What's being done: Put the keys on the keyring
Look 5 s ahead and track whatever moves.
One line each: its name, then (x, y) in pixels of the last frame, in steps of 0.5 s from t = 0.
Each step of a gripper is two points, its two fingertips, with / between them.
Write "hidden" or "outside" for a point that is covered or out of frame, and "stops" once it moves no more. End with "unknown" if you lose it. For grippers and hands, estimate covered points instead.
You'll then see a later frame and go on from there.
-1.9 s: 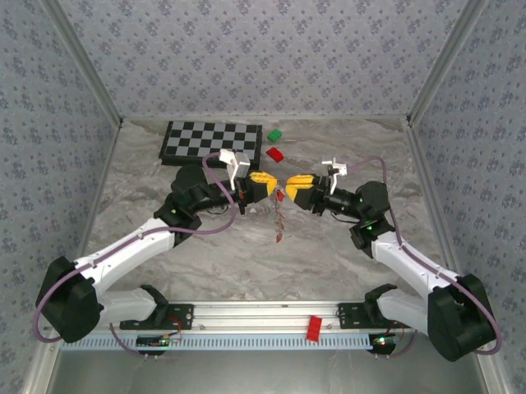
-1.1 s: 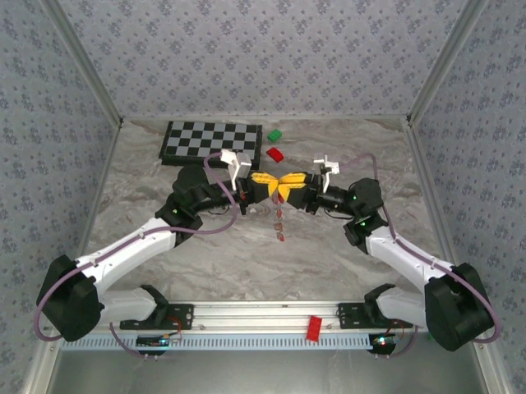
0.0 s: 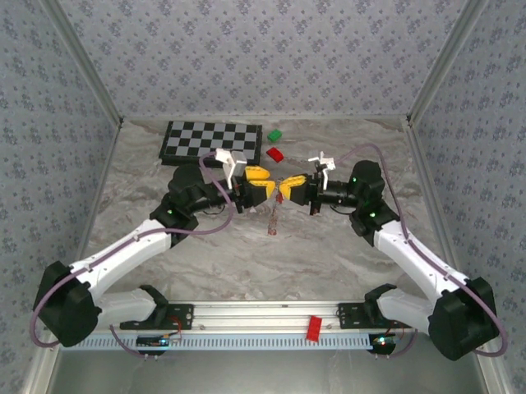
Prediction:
large metal keyring with red tags: (275, 210) (277, 219) (276, 224) (275, 229) (271, 230) (268, 231) (269, 231) (270, 232) (274, 222) (277, 212) (275, 211)
key with red tag: (279, 197) (281, 206) (282, 212) (283, 218) (284, 220) (281, 222) (281, 221) (281, 220) (280, 208) (278, 196) (277, 196)
robot's left gripper: (269, 173)/(274, 182) (263, 178)/(269, 187) (265, 187)/(270, 198) (268, 194)/(272, 204) (270, 198)/(273, 207) (272, 198)/(274, 207) (276, 204)/(276, 206) (277, 203)/(277, 203) (272, 187)/(272, 187) (271, 182)/(271, 182) (271, 183)/(271, 183)
robot's right gripper: (280, 187)/(280, 187) (281, 195)/(281, 195) (279, 205)/(279, 205) (281, 208)/(281, 208) (280, 208)/(280, 208) (277, 209)/(277, 209) (278, 209)/(278, 209) (280, 210)/(282, 204) (290, 202)/(296, 193) (283, 188)/(288, 180) (279, 186)/(281, 182)

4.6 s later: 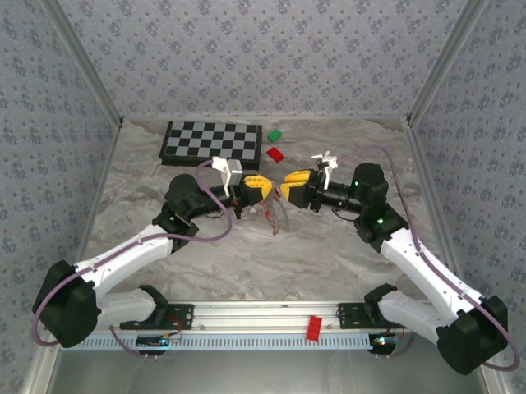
robot's right gripper: (281, 186)/(286, 179) (279, 186)/(280, 183) (278, 187)/(278, 186) (275, 189)/(276, 187) (282, 193)/(286, 186) (274, 203)/(277, 195) (272, 200)/(276, 194) (279, 197)/(280, 197) (280, 198)/(280, 198) (279, 199)/(279, 199) (287, 194)/(287, 194)

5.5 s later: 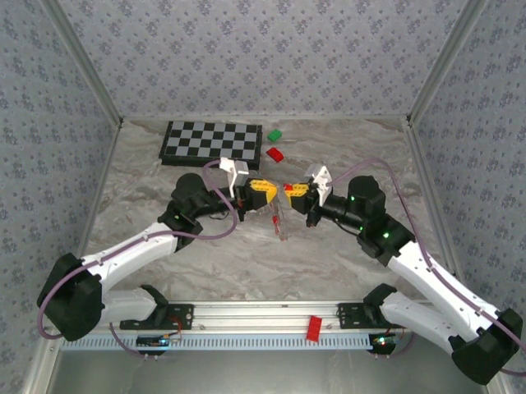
large metal keyring with red tags: (279, 214) (281, 207) (270, 196) (238, 182) (227, 182) (233, 195) (231, 210) (236, 221) (247, 227) (251, 229) (251, 229)
key with red tag: (288, 187) (285, 181) (269, 170) (236, 156) (223, 161) (226, 181) (233, 212) (259, 232) (280, 244) (283, 249) (284, 249)
robot's left gripper: (276, 187)/(276, 187) (266, 175)/(274, 188) (230, 160)/(251, 178) (198, 161)/(223, 177) (190, 167)/(216, 181) (192, 168)/(218, 182) (190, 169)/(216, 182) (191, 171)/(217, 184) (194, 174)/(221, 186) (196, 174)/(222, 185) (189, 178)/(219, 179)
robot's right gripper: (286, 192)/(286, 192) (286, 187)/(286, 187) (272, 175)/(272, 175) (232, 161)/(232, 161) (219, 165)/(219, 165) (226, 187)/(226, 187) (235, 218)/(235, 218) (262, 238)/(262, 238) (285, 248)/(285, 248) (289, 252)/(294, 250) (304, 223)/(326, 218)

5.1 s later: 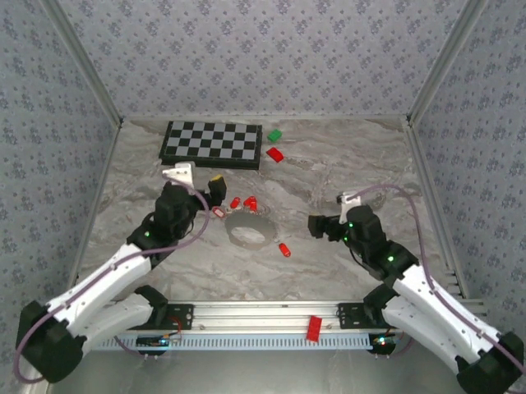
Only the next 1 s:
robot's left gripper: (186, 178)/(217, 176) (144, 179)/(174, 170) (138, 197)/(166, 191)
robot's right gripper: (312, 216)/(341, 212) (361, 191)/(392, 199) (362, 189)/(391, 195)

